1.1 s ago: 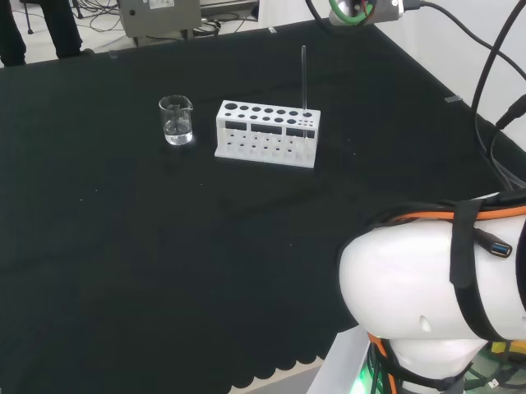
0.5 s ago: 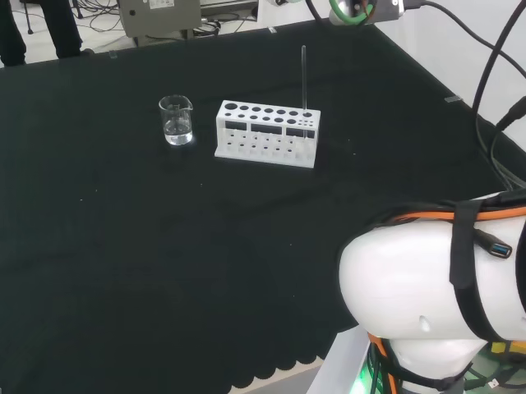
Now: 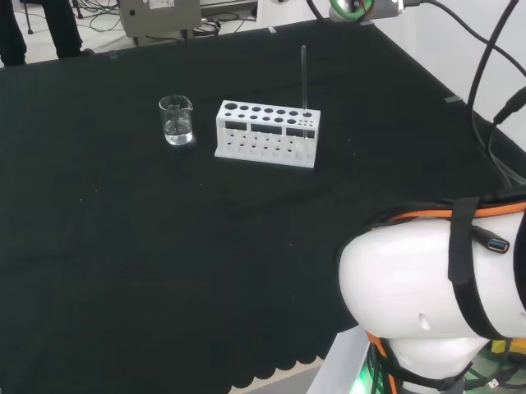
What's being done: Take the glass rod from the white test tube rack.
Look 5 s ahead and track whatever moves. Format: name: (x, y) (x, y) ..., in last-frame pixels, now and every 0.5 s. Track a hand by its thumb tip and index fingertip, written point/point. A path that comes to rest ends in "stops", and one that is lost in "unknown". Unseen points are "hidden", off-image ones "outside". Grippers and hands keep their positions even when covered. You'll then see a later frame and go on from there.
five-fingered robot hand: outside outside outside outside outside outside outside outside (296, 6)/(287, 4) (299, 13)/(290, 11) (301, 23)/(292, 20)

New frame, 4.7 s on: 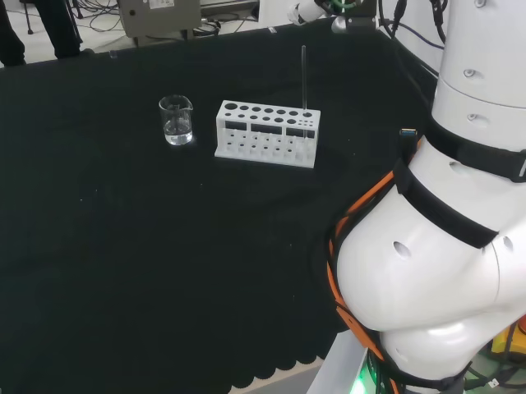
clear glass rod: (305, 99) (305, 99) (305, 99) (305, 99) (305, 99) (305, 99) (305, 98) (305, 90) (306, 67) (306, 46) (302, 39)
five-fingered robot hand: (302, 18)/(293, 16) (301, 26)/(291, 23) (300, 34)/(290, 31) (300, 43)/(290, 40) (298, 56)/(288, 52) (301, 64)/(292, 62) (304, 64)/(296, 63) (303, 59)/(295, 58) (304, 45)/(295, 41) (302, 27)/(294, 22) (296, 19)/(288, 12)

